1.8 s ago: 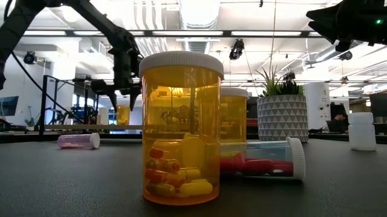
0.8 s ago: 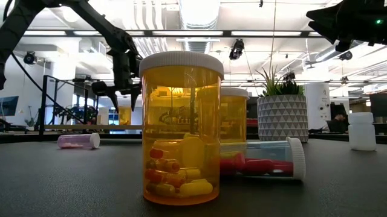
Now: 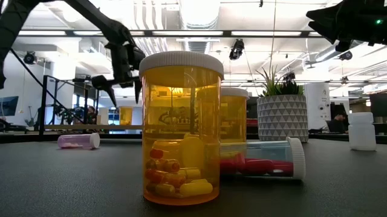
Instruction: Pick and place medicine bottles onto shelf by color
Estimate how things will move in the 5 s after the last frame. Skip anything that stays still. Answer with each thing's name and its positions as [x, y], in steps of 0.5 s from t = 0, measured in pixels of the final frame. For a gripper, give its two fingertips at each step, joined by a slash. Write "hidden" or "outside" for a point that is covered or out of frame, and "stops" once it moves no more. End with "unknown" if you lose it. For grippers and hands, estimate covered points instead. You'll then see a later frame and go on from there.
left gripper: [116, 107]/[137, 104] [132, 74]/[146, 65] [135, 58]/[146, 49] [137, 43]/[146, 32] [145, 21]/[149, 1] [149, 8]/[143, 0] [154, 11]/[144, 0] [154, 11]/[144, 0] [154, 11]/[144, 0] [154, 10]/[144, 0] [157, 4]/[148, 0]
right gripper: [308, 24]/[306, 14] [308, 24]/[306, 14] [308, 24]/[306, 14] [308, 24]/[306, 14] [308, 24]/[306, 14] [310, 20]/[308, 10] [308, 24]/[313, 4] [304, 28]/[306, 9] [296, 34]/[295, 15] [273, 45]/[268, 30] [265, 47]/[262, 33]

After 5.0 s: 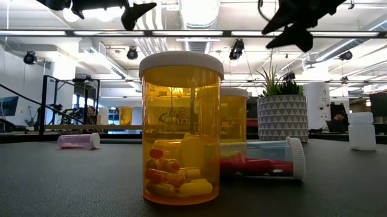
white medicine bottle: [362, 131] [362, 131] [362, 131] [362, 131] [362, 131] [362, 131] [362, 131] [362, 131] [362, 131] [362, 131] [352, 124]
right gripper: [265, 47]/[262, 33] [265, 47]/[262, 34] [270, 52]/[268, 38] [301, 58]/[294, 40] [330, 71]/[318, 53] [347, 83]/[331, 71] [349, 83]/[339, 77] [363, 98]/[354, 96] [358, 112]/[364, 109] [355, 119]/[365, 116] [344, 111]/[357, 109]

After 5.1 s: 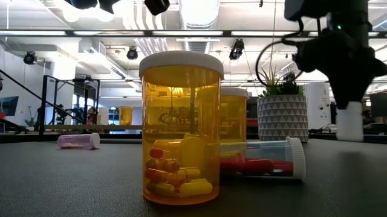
white medicine bottle: [349, 122] [293, 120] [237, 118] [181, 116] [179, 129] stops
left gripper: outside outside outside outside outside outside outside [160, 38]/[163, 10] [163, 68]/[171, 44] [164, 95]/[180, 79] [166, 114]/[185, 104]
right gripper: [341, 109]/[354, 107] [287, 108]/[298, 106] [232, 106]/[242, 105] [178, 104]/[186, 104] [175, 119]/[184, 118] [174, 120]/[185, 119] [192, 86]/[201, 85] [228, 63]/[225, 61] [270, 66]/[258, 62] [306, 74]/[294, 70] [320, 80]/[311, 76]

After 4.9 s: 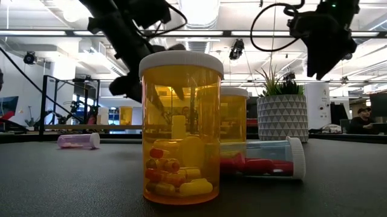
white medicine bottle: [178, 130] [178, 130] [174, 124] [170, 117] [144, 104] [99, 96] [90, 105] [91, 110] [92, 112] [93, 114] [94, 115]
left gripper: [164, 111]/[183, 100] [170, 125]/[193, 119] [167, 118]/[186, 114] [164, 111]/[178, 109] [138, 98]/[151, 98] [93, 89]/[107, 91] [84, 99]/[98, 101] [85, 105]/[99, 106] [86, 107]/[99, 107] [87, 109]/[100, 109] [89, 110]/[102, 110]
right gripper: [319, 80]/[310, 77] [327, 80]/[319, 75] [327, 79]/[319, 75] [326, 79]/[319, 75] [320, 77]/[314, 72] [302, 72]/[297, 65] [289, 68]/[283, 59] [286, 67]/[279, 57] stops

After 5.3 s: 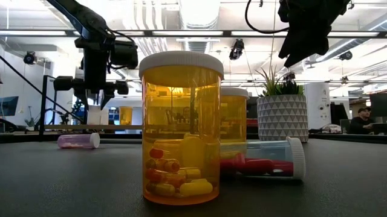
left gripper: [88, 110]/[102, 110] [88, 106]/[104, 106] [106, 90]/[120, 86] [134, 67]/[144, 57] [156, 53]/[165, 42] [173, 67]/[181, 56] [186, 90]/[196, 80] [196, 110]/[209, 100] [196, 116]/[209, 105] stops
right gripper: [286, 67]/[280, 57] [286, 67]/[280, 57] [280, 63]/[274, 52] [269, 63]/[263, 52] [263, 67]/[257, 57] [268, 64]/[264, 55] [279, 69]/[276, 62] [288, 73]/[286, 67] stops

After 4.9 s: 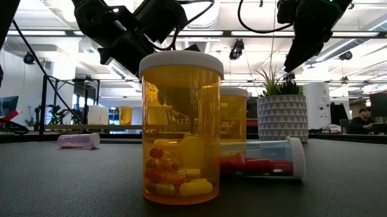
left gripper: [196, 118]/[209, 107] [197, 118]/[209, 107] [197, 118]/[209, 107] [190, 85]/[201, 74] [181, 62]/[191, 52] [167, 83]/[175, 78] [154, 101]/[161, 100] [150, 109]/[157, 107] [149, 110]/[157, 108] stops

